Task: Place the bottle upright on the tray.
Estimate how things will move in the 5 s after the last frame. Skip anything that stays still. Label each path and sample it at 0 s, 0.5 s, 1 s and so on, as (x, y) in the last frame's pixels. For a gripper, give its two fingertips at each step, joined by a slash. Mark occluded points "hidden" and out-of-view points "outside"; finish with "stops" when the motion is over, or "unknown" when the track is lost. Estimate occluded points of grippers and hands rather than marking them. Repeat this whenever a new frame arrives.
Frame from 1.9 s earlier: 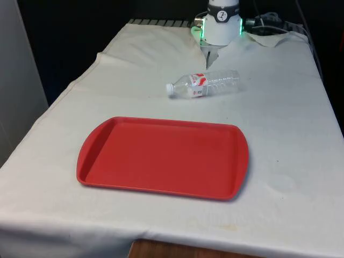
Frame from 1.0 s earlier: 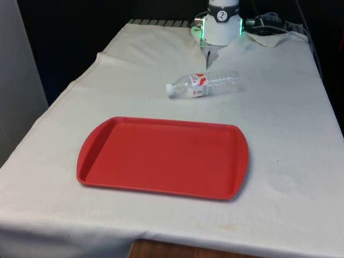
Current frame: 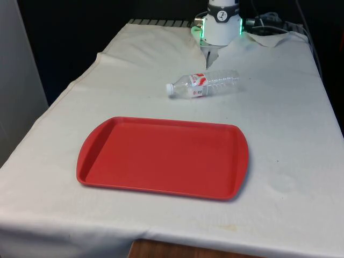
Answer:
black robot gripper: outside (203, 4)/(237, 9) (203, 11)/(238, 16) (204, 18)/(238, 24) (205, 24)/(237, 31) (204, 28)/(235, 36) (203, 32)/(231, 42) (202, 36)/(228, 47) (203, 38)/(227, 51) (204, 41)/(226, 54) (204, 43)/(225, 57)

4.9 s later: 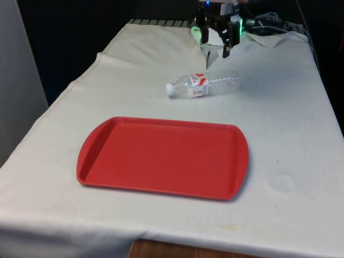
black robot gripper: (204, 42)/(225, 57) (205, 43)/(225, 58) (206, 44)/(224, 59) (207, 44)/(223, 61) (208, 45)/(222, 62) (209, 46)/(222, 63) (210, 48)/(222, 65) (208, 52)/(221, 68) (206, 57)/(218, 72) (203, 61)/(215, 76) (200, 66)/(212, 80)

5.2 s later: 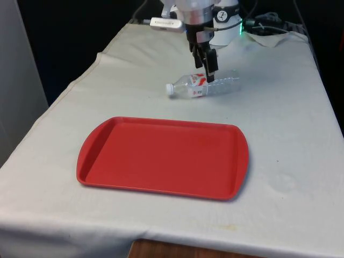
black robot gripper: (199, 67)/(211, 81) (196, 68)/(207, 84) (195, 69)/(206, 84) (192, 70)/(202, 85) (188, 71)/(198, 86) (188, 72)/(197, 87) (188, 75)/(198, 89) (190, 76)/(199, 91) (191, 76)/(200, 91) (193, 76)/(202, 90) (194, 75)/(203, 89)

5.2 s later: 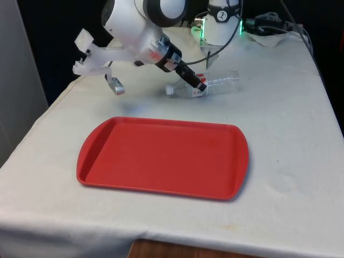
clear plastic bottle: (205, 84) (205, 84) (205, 84) (205, 84) (205, 84) (206, 84) (206, 84) (207, 84) (207, 83) (206, 79) (205, 74)
black robot gripper: (195, 75)/(204, 89) (192, 80)/(200, 94) (190, 80)/(198, 95) (189, 81)/(197, 96) (190, 81)/(198, 96) (191, 81)/(199, 96) (192, 81)/(200, 95) (194, 81)/(201, 94) (195, 81)/(203, 94) (195, 77)/(201, 88) (195, 73)/(200, 83)

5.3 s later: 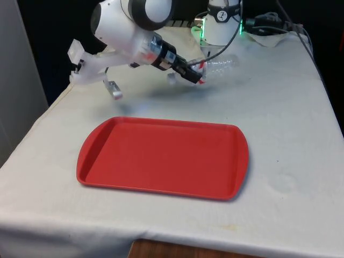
clear plastic bottle: (205, 71) (205, 57) (205, 48) (205, 44) (205, 47) (203, 53) (200, 55) (196, 52) (192, 47) (188, 41) (184, 33)
black robot gripper: (195, 71)/(199, 80) (196, 57)/(200, 65) (197, 48)/(200, 56) (197, 45)/(200, 53) (196, 47)/(200, 55) (194, 52)/(197, 60) (191, 54)/(193, 62) (188, 50)/(190, 58) (185, 45)/(187, 52) (182, 38)/(183, 44) (179, 30)/(179, 36)

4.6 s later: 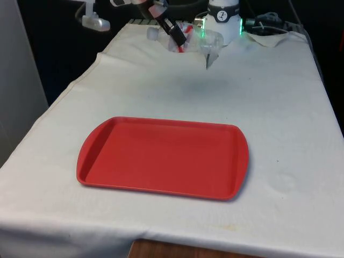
clear plastic bottle: (187, 39) (183, 32) (180, 28) (178, 25) (172, 24) (165, 30) (158, 35) (152, 41) (147, 46) (148, 50) (149, 54)
black robot gripper: (182, 36)/(182, 42) (178, 28)/(178, 34) (176, 25)/(176, 30) (173, 22)/(173, 27) (169, 21)/(168, 26) (162, 26)/(161, 31) (155, 31)/(153, 36) (149, 36)/(147, 41) (145, 41)/(142, 47) (146, 45)/(144, 51) (147, 48)/(145, 54)

